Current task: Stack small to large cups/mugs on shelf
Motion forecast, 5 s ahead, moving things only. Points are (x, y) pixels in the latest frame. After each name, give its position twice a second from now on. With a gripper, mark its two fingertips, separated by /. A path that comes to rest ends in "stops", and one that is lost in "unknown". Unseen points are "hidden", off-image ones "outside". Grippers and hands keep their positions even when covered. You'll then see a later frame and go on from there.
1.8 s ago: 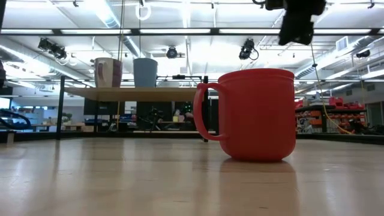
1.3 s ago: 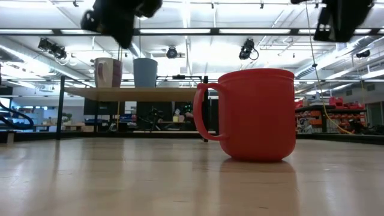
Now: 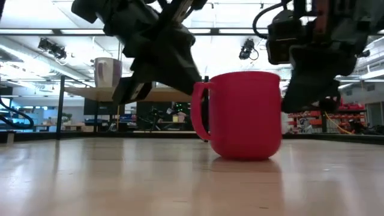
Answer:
red plastic mug: (242, 115) (233, 113) (236, 112) (255, 114) (270, 115) (267, 116) (263, 116) (257, 116) (252, 115) stops
robot's left gripper: (200, 97)/(202, 95) (209, 91)/(211, 89) (205, 72)/(207, 70) (191, 66)/(192, 64) (186, 89)/(187, 88) (188, 85)/(189, 84) (200, 69)/(201, 68) (203, 76)/(204, 75) (203, 78)/(204, 77) (187, 76)/(190, 71) (236, 95)/(239, 91)
robot's right gripper: (285, 110)/(286, 111) (252, 113)/(252, 113) (254, 55)/(254, 56) (256, 44)/(256, 45) (327, 62)/(327, 63) (320, 91)/(320, 91) (286, 95)/(286, 95) (297, 106)/(297, 106) (321, 102)/(320, 103) (282, 108)/(282, 108) (291, 114)/(291, 115)

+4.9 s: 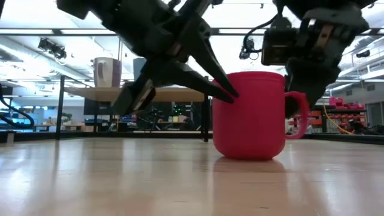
red plastic mug: (253, 115) (256, 116) (260, 116) (263, 117) (263, 117) (251, 118) (245, 118) stops
robot's left gripper: (233, 97)/(236, 93) (229, 108)/(231, 105) (228, 111)/(229, 110) (228, 113)/(230, 111) (211, 93)/(213, 90) (211, 75)/(215, 70) (238, 85)/(245, 75) (255, 98)/(265, 86) (264, 94)/(273, 82) (265, 97)/(273, 83) (264, 99)/(272, 86)
robot's right gripper: (286, 117)/(286, 118) (299, 113)/(299, 113) (291, 112)/(291, 112) (293, 109)/(292, 109) (304, 99)/(303, 102) (277, 95)/(276, 97) (265, 87)/(265, 89) (280, 83)/(279, 86) (290, 94)/(290, 97) (281, 95)/(281, 97) (278, 107)/(277, 110)

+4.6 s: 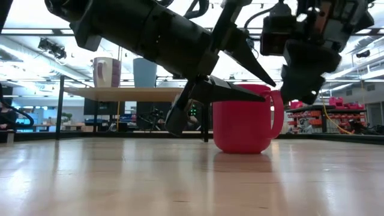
red plastic mug: (246, 118) (249, 118) (249, 114) (253, 95) (255, 59) (228, 29) (207, 24) (201, 14) (191, 15) (180, 30) (178, 47)
robot's left gripper: (265, 97)/(273, 83) (264, 99)/(272, 86) (269, 96)/(273, 89) (274, 83)/(276, 80) (278, 37)/(279, 35) (242, 8)/(243, 7) (216, 7)/(216, 6) outside outside (184, 12)/(184, 11) (193, 38)/(193, 37)
robot's right gripper: (281, 101)/(281, 103) (278, 108)/(277, 110) (276, 109)/(276, 110) (296, 80)/(296, 81) (352, 39)/(352, 40) (363, 34)/(363, 36) (363, 33)/(363, 35) (368, 30)/(367, 32) (368, 31)/(367, 33) (369, 27)/(368, 28) (367, 27)/(366, 28)

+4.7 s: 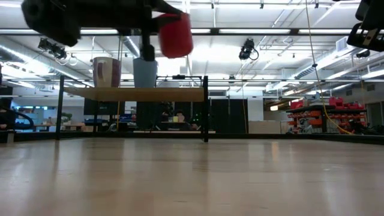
red plastic mug: (175, 35) (181, 54) (179, 65) (178, 72) (178, 73) stops
robot's left gripper: (182, 15)/(182, 14) (189, 38)/(189, 37) (185, 51)/(185, 50) (183, 60)/(184, 60) (182, 61)/(182, 60) (181, 65)/(182, 59) (182, 61)/(183, 54) (183, 54)/(183, 47) (180, 65)/(182, 57) (184, 55)/(185, 48) (188, 34)/(189, 29)
robot's right gripper: (369, 27)/(368, 28) (365, 26)/(365, 27) (360, 28)/(359, 29) (344, 34)/(343, 35) (341, 33)/(340, 34) (340, 32)/(340, 33) (340, 32)/(340, 33) (340, 32)/(340, 33) (340, 32)/(340, 33) (323, 40)/(323, 41) (246, 38)/(246, 38)

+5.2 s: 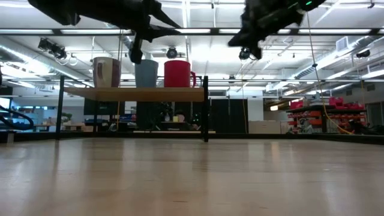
robot's left gripper: (181, 31)/(182, 28) (177, 34)/(177, 33) (179, 33)/(179, 33) (179, 34)/(179, 33) (168, 41)/(168, 41) (161, 59)/(161, 59) (164, 67)/(164, 67) (164, 69)/(164, 69) (164, 70)/(164, 69) (167, 65)/(168, 64) (168, 67)/(169, 66)
robot's right gripper: (229, 43)/(229, 44) (198, 61)/(198, 61) (197, 75)/(197, 75) (190, 79)/(190, 79) (190, 79)/(190, 79) (193, 78)/(193, 79) (188, 76)/(188, 76) (189, 77)/(189, 77) (187, 76)/(187, 76) (182, 75)/(182, 75) (189, 77)/(189, 77)

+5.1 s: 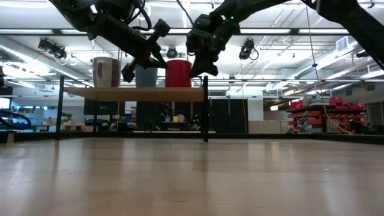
robot's left gripper: (168, 67)/(169, 67) (167, 68)/(167, 68) (168, 67)/(168, 67) (166, 44)/(166, 44) (149, 1)/outside outside outside outside outside outside outside
robot's right gripper: (190, 76)/(190, 76) (181, 70)/(181, 70) (185, 74)/(185, 74) (201, 58)/(201, 58) outside outside outside outside outside outside outside

